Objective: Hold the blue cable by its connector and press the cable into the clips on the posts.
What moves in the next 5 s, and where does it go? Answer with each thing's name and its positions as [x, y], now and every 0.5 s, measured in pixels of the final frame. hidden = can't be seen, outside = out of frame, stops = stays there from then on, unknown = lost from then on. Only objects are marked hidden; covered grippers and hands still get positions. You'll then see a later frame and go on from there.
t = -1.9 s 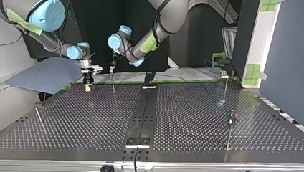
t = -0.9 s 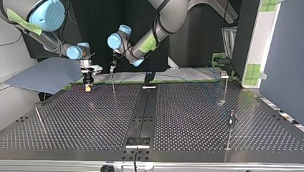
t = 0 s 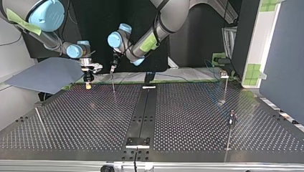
blue cable: [182, 78] [182, 77] [181, 75] [180, 73] stops
robot's left gripper: [114, 69] [115, 68] [116, 66] [119, 63] [120, 58] [118, 58] [113, 63] [116, 72] [118, 70] [120, 66] [119, 60]
robot's right gripper: [91, 86] [89, 79] [89, 72] [89, 65] [89, 62] [88, 63] [89, 63] stops

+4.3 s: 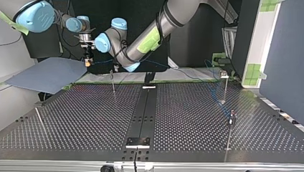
robot's left gripper: [120, 68] [119, 63] [120, 57] [117, 53] [126, 55] [123, 59] [125, 63] [128, 60] [126, 63] [130, 62] [129, 62]

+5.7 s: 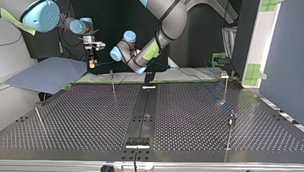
blue cable: [181, 72] [181, 69] [181, 70] [180, 72] [179, 73] [179, 76] [179, 75] [179, 74] [179, 73] [179, 77] [179, 80]
robot's left gripper: [126, 63] [126, 66] [125, 67] [122, 70] [119, 75] [118, 78] [118, 77] [117, 77] [120, 75] [119, 78] [123, 79]
robot's right gripper: [94, 65] [92, 68] [90, 72] [87, 73] [85, 76] [85, 77] [86, 78] [86, 78] [88, 79] stops

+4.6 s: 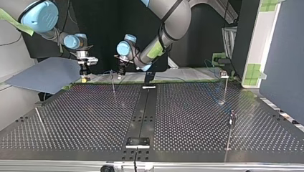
blue cable: [179, 78] [179, 80] [178, 81] [178, 84] [177, 85] [178, 82] [178, 80] [178, 78] [179, 76] stops
robot's left gripper: [120, 78] [123, 80] [125, 80] [123, 86] [124, 87] [122, 83] [121, 79] [117, 77] [117, 75] [116, 71] [115, 71]
robot's right gripper: [87, 80] [87, 82] [86, 86] [84, 89] [84, 91] [84, 91] stops

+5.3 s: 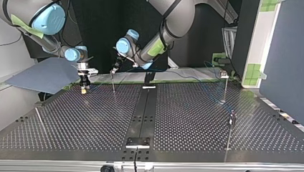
robot's left gripper: [115, 71] [114, 70] [114, 70] [113, 69] [109, 68] [115, 70] [122, 68] [124, 64] [128, 59] [133, 55] [138, 53]

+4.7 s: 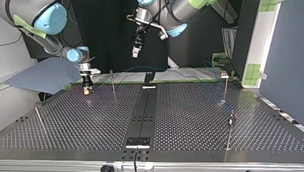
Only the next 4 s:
blue cable: [179, 73] [178, 76] [174, 80] stops
robot's left gripper: [135, 54] [141, 52] [147, 45] [152, 35] [154, 33] stops
robot's right gripper: [89, 92] [86, 93] [79, 95] [77, 102] stops

